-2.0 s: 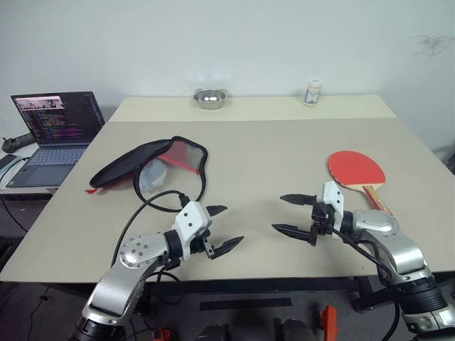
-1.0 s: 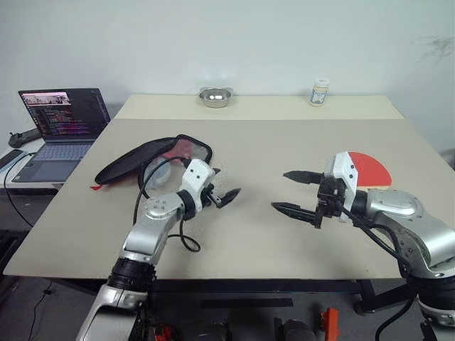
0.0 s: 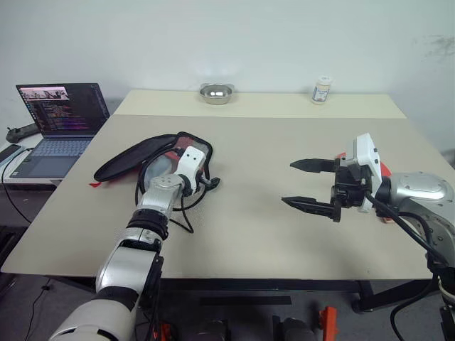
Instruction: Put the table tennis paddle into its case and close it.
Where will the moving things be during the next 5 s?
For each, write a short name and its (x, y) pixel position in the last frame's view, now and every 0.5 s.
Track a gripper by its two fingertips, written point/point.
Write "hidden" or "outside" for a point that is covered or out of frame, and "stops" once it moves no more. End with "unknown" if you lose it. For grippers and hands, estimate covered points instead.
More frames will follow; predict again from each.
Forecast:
red and black paddle case: (163, 166) (163, 166) (177, 157) (214, 156) (257, 172) (257, 176) (252, 178) (249, 178) (249, 178) (246, 178) (245, 179)
red table tennis paddle: (365, 176) (365, 176) (366, 177) (370, 179) (365, 176) (365, 176) (363, 175) (358, 173) (356, 173) (354, 172) (353, 171)
small blue and white plush toy: (158, 170) (158, 170) (162, 164) (183, 157) (225, 150) (223, 151) (220, 148) (221, 144) stops
left gripper: (194, 166)/(220, 179) (194, 167)/(218, 177) (209, 172)/(213, 175) (234, 183)/(237, 186) (248, 206)/(249, 209) (241, 203)/(241, 205) (228, 197)/(227, 200) (217, 188)/(217, 217) (208, 158)/(220, 180) (207, 156)/(219, 176) (207, 153)/(219, 173)
right gripper: (290, 165)/(281, 199) (294, 165)/(285, 198) (300, 161)/(290, 194) (307, 158)/(296, 192) (314, 162)/(302, 196) (311, 164)/(300, 198) (309, 166)/(299, 199) (304, 169)/(292, 201) (300, 152)/(282, 168) (292, 159)/(279, 171) (288, 167)/(280, 177)

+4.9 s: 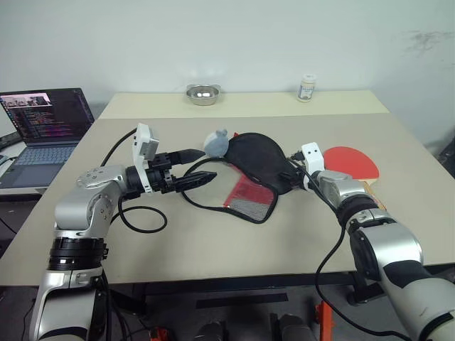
red and black paddle case: (245, 178) (248, 182) (251, 187) stops
red table tennis paddle: (353, 170) (354, 171) (355, 172) (355, 172) (355, 172) (355, 172) (356, 172) (357, 172) (357, 172) (355, 170) (323, 142)
small blue and white plush toy: (216, 144) (226, 145) (236, 146) (246, 149) stops
left gripper: (205, 153)/(218, 173) (214, 152)/(225, 172) (222, 150)/(232, 171) (227, 151)/(236, 173) (219, 164)/(227, 188) (216, 167)/(224, 192) (213, 168)/(220, 194) (225, 166)/(231, 196) (234, 163)/(238, 194) (234, 162)/(238, 193) (217, 170)/(223, 200)
right gripper: (287, 165)/(278, 175) (293, 178)/(287, 185) (300, 191)/(295, 196) (301, 205)/(298, 207) (298, 198)/(296, 200) (298, 194)/(293, 199) (322, 185)/(301, 194) (365, 177)/(345, 183) (367, 181)/(351, 186) (361, 185)/(355, 188) (328, 164)/(325, 166)

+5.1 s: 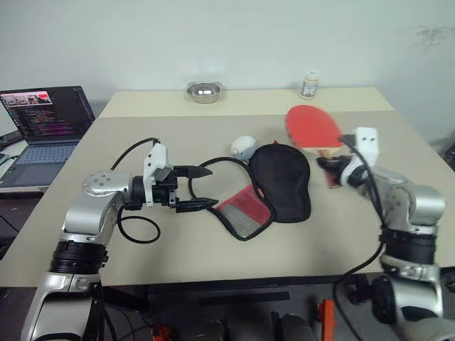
red and black paddle case: (252, 190) (253, 190) (252, 190) (252, 190) (255, 190) (258, 190) (261, 188) (277, 176) (282, 173) stops
red table tennis paddle: (316, 135) (286, 163) (279, 171) (279, 173) (281, 174) (284, 175) stops
small blue and white plush toy: (244, 148) (246, 148) (245, 148) (245, 148) (248, 148) (252, 149) stops
left gripper: (213, 173)/(219, 202) (213, 170)/(220, 199) (212, 170)/(220, 199) (211, 171)/(219, 200) (208, 187)/(213, 204) (205, 204)/(206, 206) (221, 191)/(222, 193) (255, 166)/(255, 168) (269, 168)/(269, 170) (290, 167)/(290, 169) (289, 165)/(289, 168)
right gripper: (320, 158)/(317, 161) (289, 184)/(287, 187) (283, 193)/(280, 196) (289, 188)/(270, 198) (293, 182)/(272, 199) (295, 175)/(279, 202) (299, 175)/(282, 201) (305, 172)/(289, 198) (321, 158)/(304, 180) (321, 158)/(304, 178) (324, 152)/(304, 168)

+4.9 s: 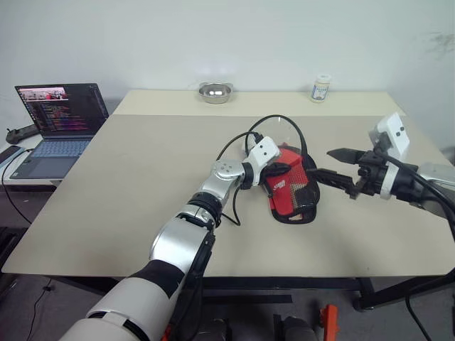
left gripper: (291, 166)/(291, 168) (282, 162)/(282, 164) (279, 153)/(279, 155) (246, 153)/(246, 156) (228, 157)/(228, 159) (226, 156)/(226, 158) (224, 155)/(225, 157) (222, 154)/(223, 156) (222, 153)/(222, 155) (222, 153)/(222, 155) (225, 152)/(226, 154)
right gripper: (326, 153)/(306, 171) (316, 151)/(296, 156) (297, 153)/(289, 156) (293, 156)/(290, 159) (296, 165)/(294, 167) (300, 174)/(298, 177) (304, 184)/(301, 187) (304, 189)/(301, 192) (300, 191)/(298, 194) (303, 186)/(300, 188) (302, 162)/(295, 165)

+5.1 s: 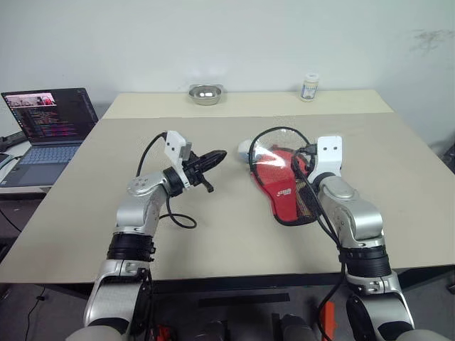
red and black paddle case: (284, 175) (287, 176) (286, 177) (286, 177) (286, 177) (286, 177) (285, 177) (285, 177) (286, 178) (285, 179) (270, 184)
red table tennis paddle: (282, 175) (284, 176) (284, 176) (284, 176) (284, 176) (284, 176) (283, 176) (282, 176) (284, 176) (282, 177) (268, 183)
small blue and white plush toy: (250, 151) (252, 151) (251, 151) (251, 151) (251, 151) (250, 151) (249, 151) (249, 151) (250, 150) (250, 150) (238, 155)
left gripper: (226, 151)/(227, 153) (237, 139)/(238, 141) (237, 134)/(246, 143) (231, 141)/(246, 150) (227, 148)/(242, 156) (217, 144)/(231, 148) (221, 144)/(227, 147) (227, 149)/(227, 151) (226, 161)/(226, 163) (223, 172)/(223, 174) (219, 185)/(219, 188)
right gripper: (301, 157)/(294, 160) (301, 152)/(286, 156) (305, 154)/(288, 157) (309, 156)/(290, 160) (314, 162)/(293, 165) (317, 168)/(295, 171) (321, 178)/(297, 181) (321, 188)/(298, 191) (310, 190)/(299, 192) (300, 192)/(297, 194) (284, 199)/(281, 201)

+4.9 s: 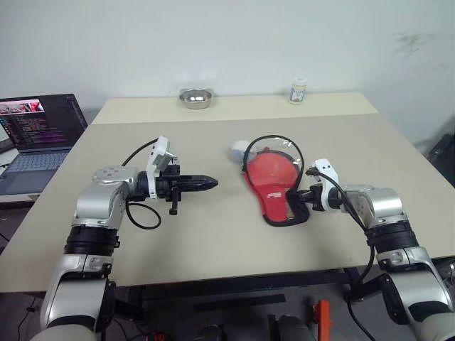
red and black paddle case: (275, 180) (248, 203) (252, 214) (253, 215) (253, 215) (252, 215) (254, 218) (253, 218) (254, 218) (254, 218) (250, 218)
red table tennis paddle: (273, 178) (248, 200) (251, 209) stops
small blue and white plush toy: (242, 152) (225, 164) (221, 173) (220, 176) (219, 176) (219, 177) (221, 176) (221, 177) (222, 178) (221, 179) (217, 180)
left gripper: (218, 182)/(218, 184) (219, 200)/(219, 202) (223, 205)/(223, 207) (222, 208)/(222, 210) (215, 202)/(215, 204) (206, 191)/(206, 193) (200, 158)/(210, 170) (208, 153)/(219, 176) (216, 159)/(222, 181) (215, 172)/(219, 178) (212, 175)/(214, 179)
right gripper: (291, 194)/(288, 196) (257, 219)/(255, 222) (263, 228)/(261, 231) (273, 228)/(270, 233) (272, 215)/(259, 226) (260, 198)/(242, 213) (253, 200)/(235, 217) (251, 201)/(232, 218) (251, 201)/(232, 217) (250, 199)/(232, 214) (250, 190)/(235, 204)

